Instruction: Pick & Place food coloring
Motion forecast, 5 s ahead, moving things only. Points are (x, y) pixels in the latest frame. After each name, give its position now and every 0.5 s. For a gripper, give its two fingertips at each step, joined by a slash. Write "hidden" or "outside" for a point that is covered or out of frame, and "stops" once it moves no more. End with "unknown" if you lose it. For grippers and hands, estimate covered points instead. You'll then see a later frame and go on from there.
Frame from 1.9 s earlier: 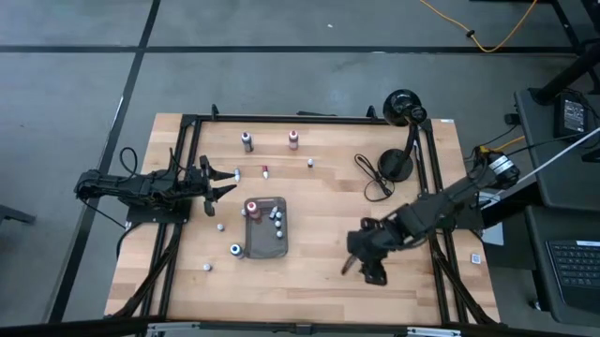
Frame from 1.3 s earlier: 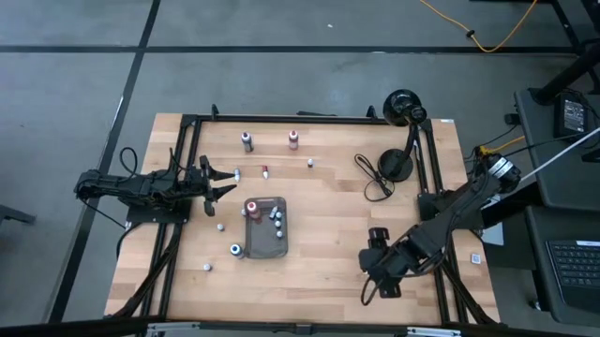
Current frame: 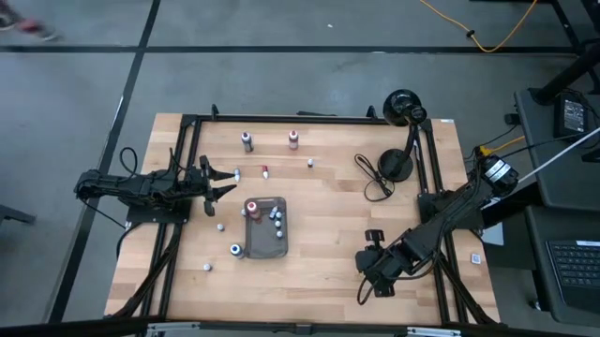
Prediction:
robot's right gripper: (365, 271)/(364, 263) (359, 265)/(357, 256) (348, 247)/(347, 238) (303, 233)/(303, 224) (273, 229)/(274, 221) (266, 228)/(266, 219) (259, 227)/(259, 219) (255, 227)/(255, 216) (256, 225)/(256, 215) (262, 224)/(263, 215) (270, 223)/(270, 213)

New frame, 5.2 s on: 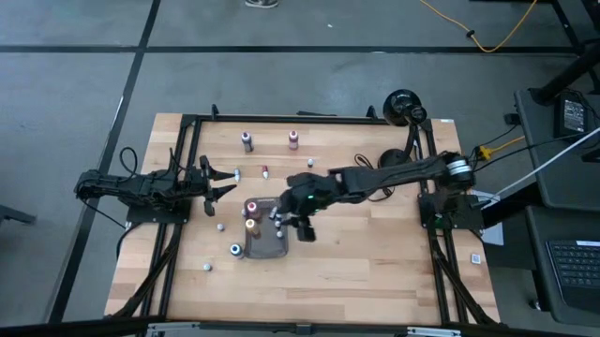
robot's right gripper: (280, 226)/(279, 216) (312, 244)/(307, 233) (334, 233)/(330, 219) (357, 218)/(353, 196) (369, 209)/(366, 188) (376, 194)/(376, 175) (376, 185)/(380, 169) stops

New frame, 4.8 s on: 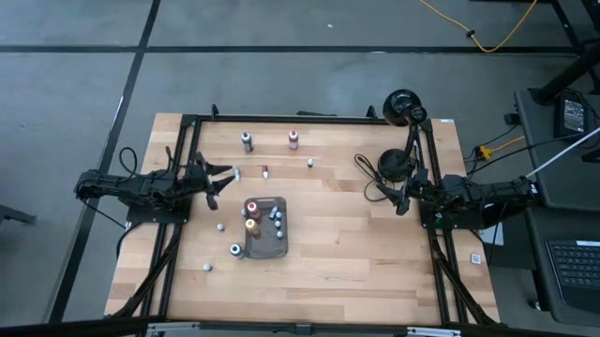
robot's left gripper: (233, 169)/(236, 177) (234, 170)/(236, 178) (231, 164)/(234, 178) (232, 147)/(240, 163) (262, 140)/(273, 155) (297, 142)/(306, 157) (305, 154)/(310, 169) (313, 147)/(317, 161) (310, 149)/(314, 162) (309, 153)/(313, 167) (310, 157)/(312, 165)

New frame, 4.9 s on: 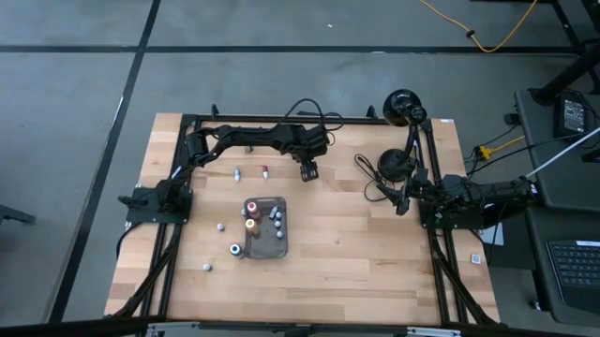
robot's left gripper: (310, 156)/(312, 166) (309, 160)/(310, 165) (307, 160)/(309, 165) (310, 153)/(316, 163) (308, 154)/(315, 164) (309, 155)/(315, 164) (311, 161)/(314, 165) (315, 158)/(317, 161) (300, 163)/(301, 167) (272, 182)/(272, 185) (267, 211)/(267, 215)

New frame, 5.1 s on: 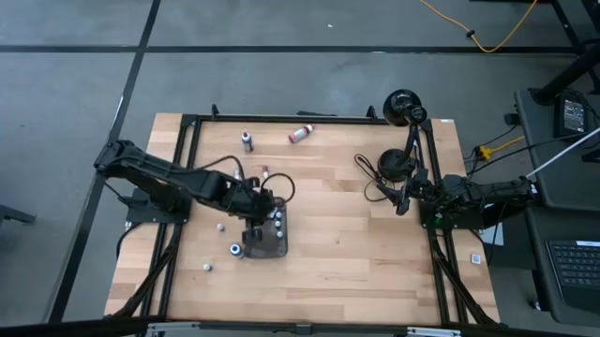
robot's left gripper: (268, 213)/(268, 217) (273, 222)/(273, 226) (271, 233)/(272, 237) (273, 233)/(274, 236) (276, 231)/(276, 235) (275, 231)/(276, 237) (273, 230)/(275, 240) (279, 219)/(281, 235) (282, 192)/(282, 210) (283, 162)/(280, 180) (266, 131)/(274, 146)

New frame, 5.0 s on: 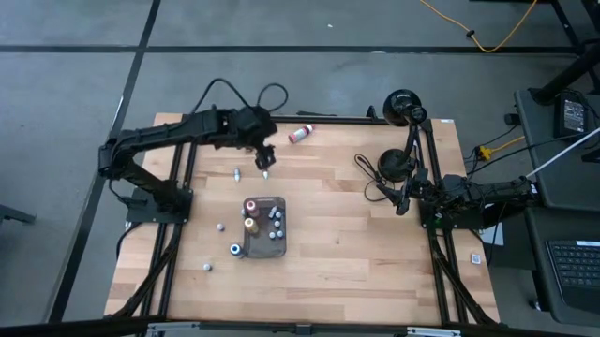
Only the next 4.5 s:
robot's left gripper: (266, 131)/(274, 146) (250, 131)/(264, 137) (270, 126)/(274, 142) (279, 135)/(269, 148) (277, 157)/(264, 165) (274, 171)/(260, 176) stops

